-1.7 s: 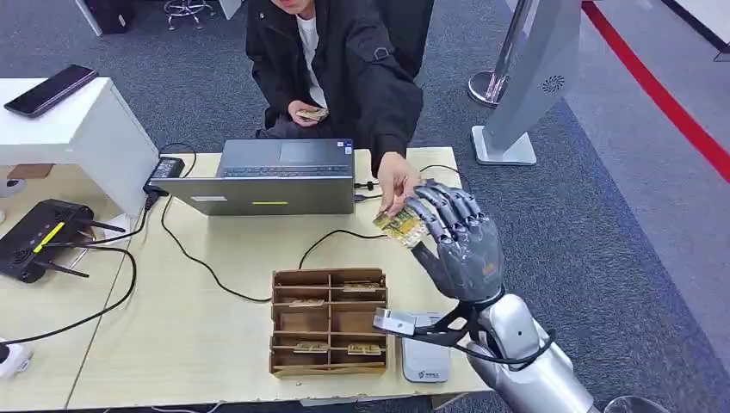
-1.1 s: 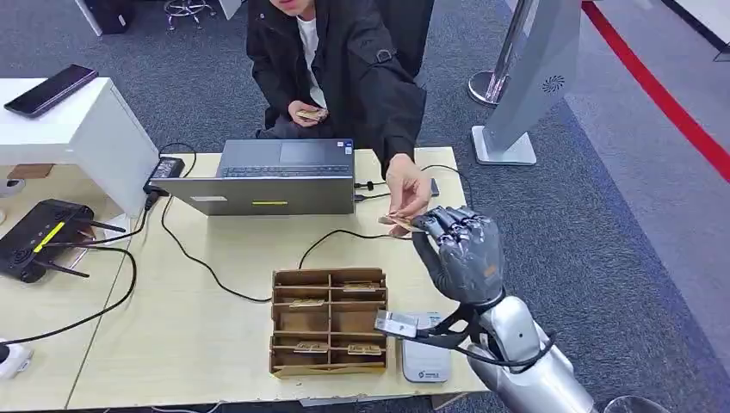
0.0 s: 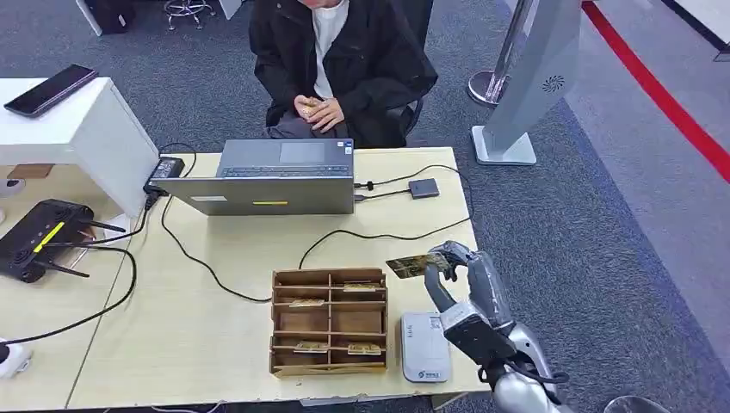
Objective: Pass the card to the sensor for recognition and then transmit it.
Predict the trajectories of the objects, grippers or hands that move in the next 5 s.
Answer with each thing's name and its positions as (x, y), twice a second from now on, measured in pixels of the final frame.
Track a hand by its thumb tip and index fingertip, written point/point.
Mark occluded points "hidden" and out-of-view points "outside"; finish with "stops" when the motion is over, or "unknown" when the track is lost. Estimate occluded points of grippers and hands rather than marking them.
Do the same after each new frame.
gold patterned card: (416, 265) (429, 285) (438, 314) (443, 332) (438, 341) (435, 348) (433, 345) (431, 341) (428, 340) (426, 339) (424, 336)
gray robot hand: (430, 268)/(432, 253) (441, 289)/(445, 272) (452, 317)/(454, 300) (453, 334)/(457, 318) (450, 342)/(454, 325) (446, 348)/(451, 330) (445, 345)/(452, 325) (441, 343)/(446, 323) (438, 342)/(442, 324) (436, 341)/(440, 323) (434, 337)/(438, 319)

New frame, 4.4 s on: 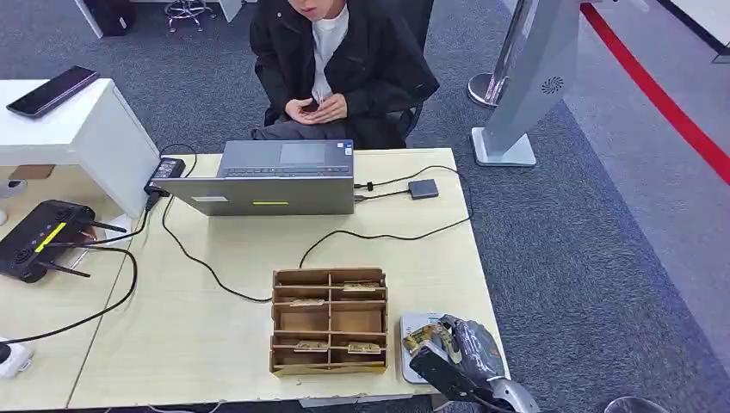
gold patterned card: (427, 339) (424, 339) (423, 323) (425, 309) (428, 298) (423, 283) (414, 261) (403, 239) (381, 212) (343, 149) (305, 87)
gray robot hand: (436, 341)/(440, 323) (435, 340)/(438, 322) (434, 325)/(436, 309) (437, 313)/(439, 298) (439, 300)/(441, 285) (438, 287)/(437, 273) (427, 267)/(424, 254) (414, 247)/(411, 235) (398, 237)/(397, 219) (382, 250)/(391, 204) (366, 264)/(386, 188)
human hand on the right: (319, 105)/(307, 116) (318, 105)/(307, 116) (317, 107)/(308, 119) (317, 99)/(310, 113) (386, 148)/(389, 164) (395, 200)/(430, 216) (379, 201)/(405, 225) (369, 202)/(383, 230) (373, 191)/(373, 206) (340, 138)/(338, 150) (307, 86)/(303, 95)

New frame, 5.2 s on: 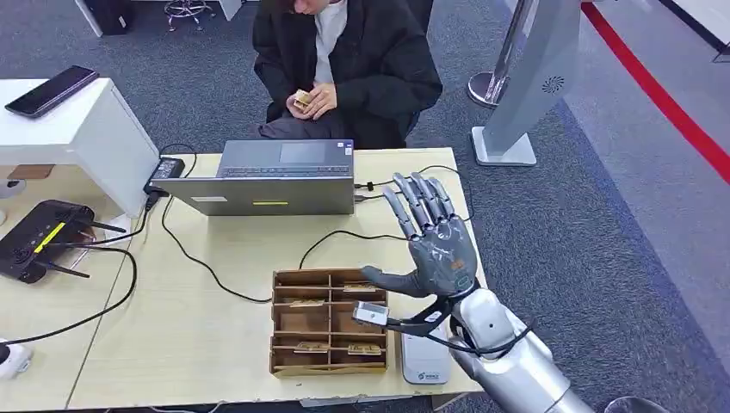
gray robot hand: (364, 269)/(386, 188) (363, 285)/(382, 197) (352, 305)/(365, 218) (341, 310)/(342, 243) (342, 314)/(321, 254) (346, 315)/(323, 253) (351, 313)/(330, 252) (356, 309)/(333, 250) (357, 308)/(335, 251) (358, 308)/(336, 256) (357, 308)/(339, 264)
human hand on the right: (310, 94)/(305, 110) (322, 65)/(314, 80) (332, 22)/(322, 33) outside (323, 37)/(315, 43) (325, 27)/(310, 44) (327, 35)/(316, 48) (302, 97)/(297, 108) (305, 100)/(297, 113) stops

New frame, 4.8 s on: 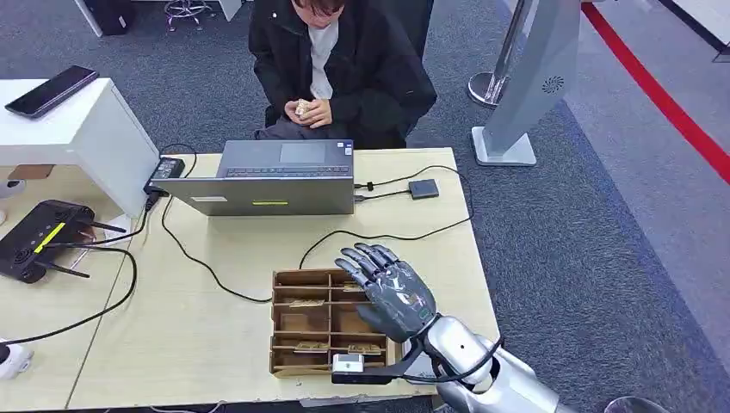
gold patterned card: (360, 287) (360, 287) (360, 287) (362, 288) (364, 288) (367, 283) (372, 274) (374, 250) (365, 209) (377, 173) (328, 102)
gray robot hand: (357, 308)/(336, 261) (358, 307)/(342, 268) (358, 307)/(347, 274) (358, 301)/(350, 277) (357, 295)/(353, 280) (363, 287)/(361, 276) (373, 277)/(371, 266) (376, 256)/(373, 245) (365, 216)/(363, 205) (349, 218)/(350, 170) (329, 241)/(354, 160)
human hand on the right: (307, 103)/(299, 116) (307, 103)/(299, 116) (307, 104)/(299, 116) (307, 104)/(299, 117) (307, 104)/(300, 117) (315, 101)/(309, 107) (338, 122)/(339, 124) (362, 174)/(373, 180) (360, 201)/(375, 206) (372, 170)/(385, 178) (331, 103)/(331, 101)

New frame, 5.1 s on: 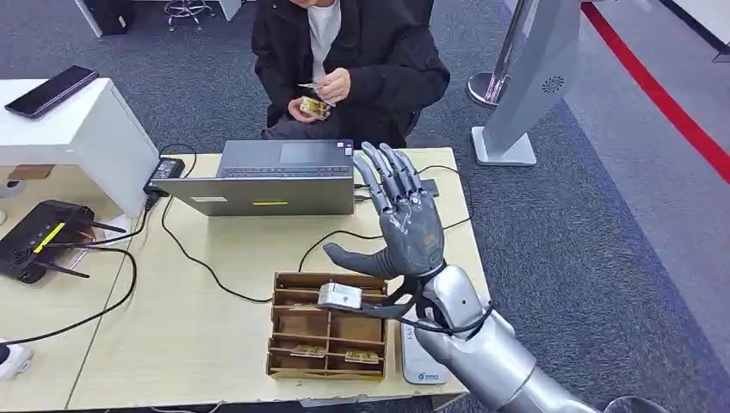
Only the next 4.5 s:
gold patterned card: (315, 87) (312, 97) (310, 105) (308, 103) (306, 101) (306, 101) (306, 101) (306, 104) (305, 109) (305, 112)
gray robot hand: (325, 246)/(356, 160) (381, 299)/(407, 187) (429, 344)/(449, 211) (443, 355)/(454, 221) (457, 367)/(458, 231) (465, 374)/(460, 237) (467, 377)/(460, 240) (468, 377)/(457, 242) stops
human hand on the right: (319, 88)/(317, 83) (317, 94)/(314, 97) (316, 99)/(311, 108) (313, 100)/(307, 110) (311, 100)/(304, 112) (310, 102)/(302, 113) (310, 103)/(302, 114) (311, 105)/(302, 115) stops

